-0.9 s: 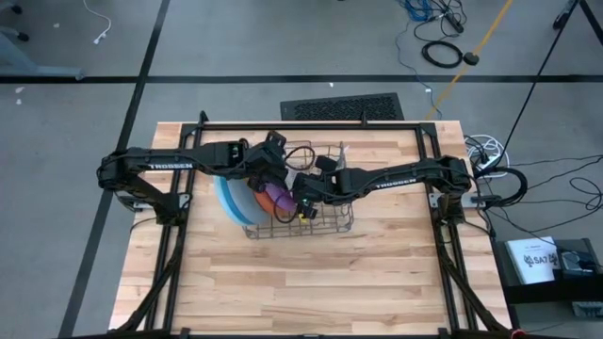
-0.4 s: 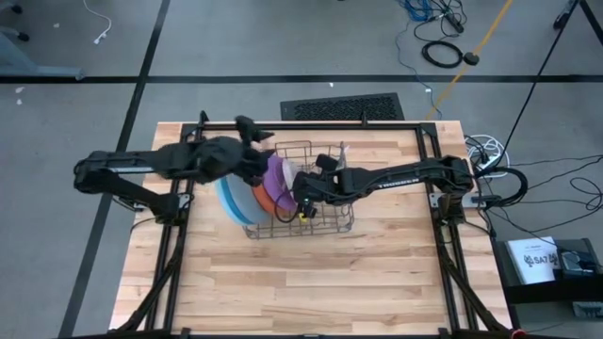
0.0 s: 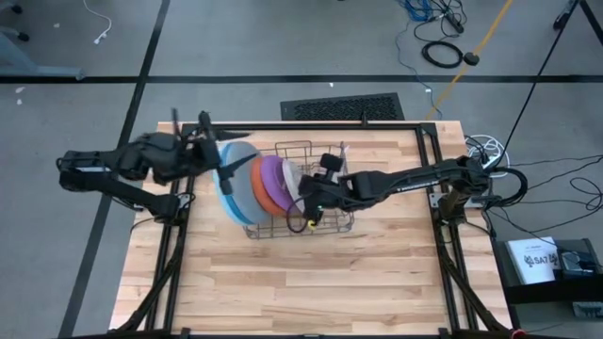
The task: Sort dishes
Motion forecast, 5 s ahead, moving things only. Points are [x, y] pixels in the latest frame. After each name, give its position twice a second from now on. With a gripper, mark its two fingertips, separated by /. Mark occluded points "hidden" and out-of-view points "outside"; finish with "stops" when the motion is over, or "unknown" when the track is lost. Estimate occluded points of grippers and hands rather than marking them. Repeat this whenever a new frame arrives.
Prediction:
light blue plate: [237, 185] [237, 185] [237, 185] [237, 185] [237, 185] [239, 180] [240, 175] [241, 170] stops
blue plate: [243, 184] [243, 184] [243, 184] [243, 184] [243, 184] [244, 179] [246, 175] stops
gray plate: [249, 183] [249, 183] [249, 183] [249, 183] [249, 183] [251, 178] [253, 174] stops
robot's left gripper: [252, 135]/[258, 154] [239, 155]/[242, 175] [225, 179]/[225, 182] [227, 190]/[227, 190] [226, 193]/[226, 193] [226, 199]/[226, 200] [231, 202]/[231, 202] [234, 206]/[234, 206] stops
robot's right gripper: [306, 181]/[306, 181] [317, 182]/[317, 182] [351, 187]/[351, 187] [374, 207]/[374, 207] stops

